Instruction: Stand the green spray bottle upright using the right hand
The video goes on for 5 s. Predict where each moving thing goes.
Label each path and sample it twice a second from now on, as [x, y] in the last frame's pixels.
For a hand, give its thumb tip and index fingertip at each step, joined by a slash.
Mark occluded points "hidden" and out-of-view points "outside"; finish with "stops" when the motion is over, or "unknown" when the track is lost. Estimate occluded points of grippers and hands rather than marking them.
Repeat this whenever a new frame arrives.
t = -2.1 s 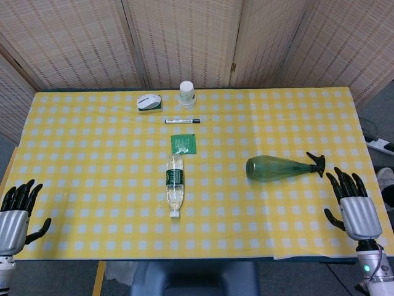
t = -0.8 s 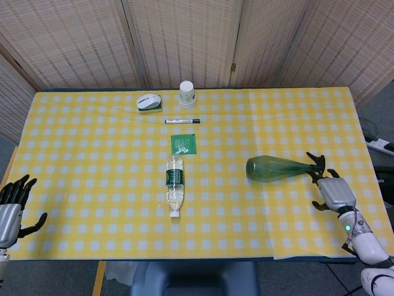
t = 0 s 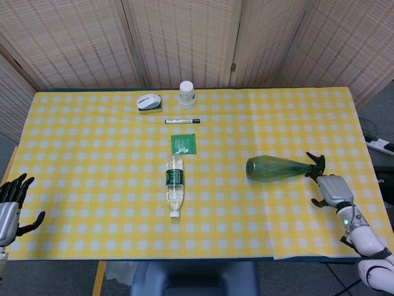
green spray bottle: [280, 168] [278, 166] [273, 163] [265, 162] [262, 162] [263, 162] [263, 162] [283, 160] [301, 152] [297, 156] [298, 154]
left hand: [44, 212]/[33, 178] [36, 210]/[22, 176] [34, 210]/[20, 176] [32, 210]/[18, 176] [34, 211]/[20, 177] [37, 213]/[24, 179] stops
right hand: [312, 200]/[305, 175] [309, 189]/[307, 165] [299, 176]/[294, 152] [281, 163]/[275, 140] [261, 175]/[254, 148] [241, 200]/[230, 167] [238, 197]/[229, 165] [268, 193]/[261, 162] [302, 186]/[298, 155] [313, 167]/[316, 134] [310, 154]/[315, 121]

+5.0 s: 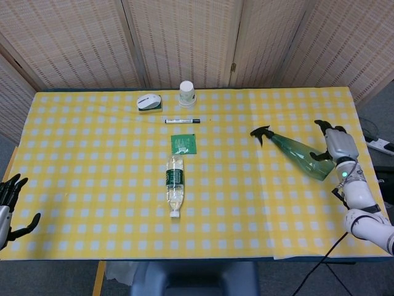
green spray bottle: [298, 154] [298, 152] [299, 153] [299, 153] [294, 150] [276, 135] [267, 140] [262, 150] [262, 154] [267, 157] [268, 158]
left hand: [39, 213]/[27, 178] [34, 213]/[22, 178] [33, 211]/[20, 176] [33, 211]/[19, 176] [32, 211]/[19, 176] [33, 212]/[20, 176] [36, 211]/[23, 177] stops
right hand: [310, 154]/[315, 121] [292, 152]/[298, 121] [288, 156]/[291, 128] [282, 155]/[285, 133] [276, 150]/[279, 134] [260, 134]/[263, 118] [260, 136]/[266, 120] [260, 147]/[264, 131] [260, 153]/[264, 133] [268, 161]/[278, 138] [285, 174]/[299, 140]

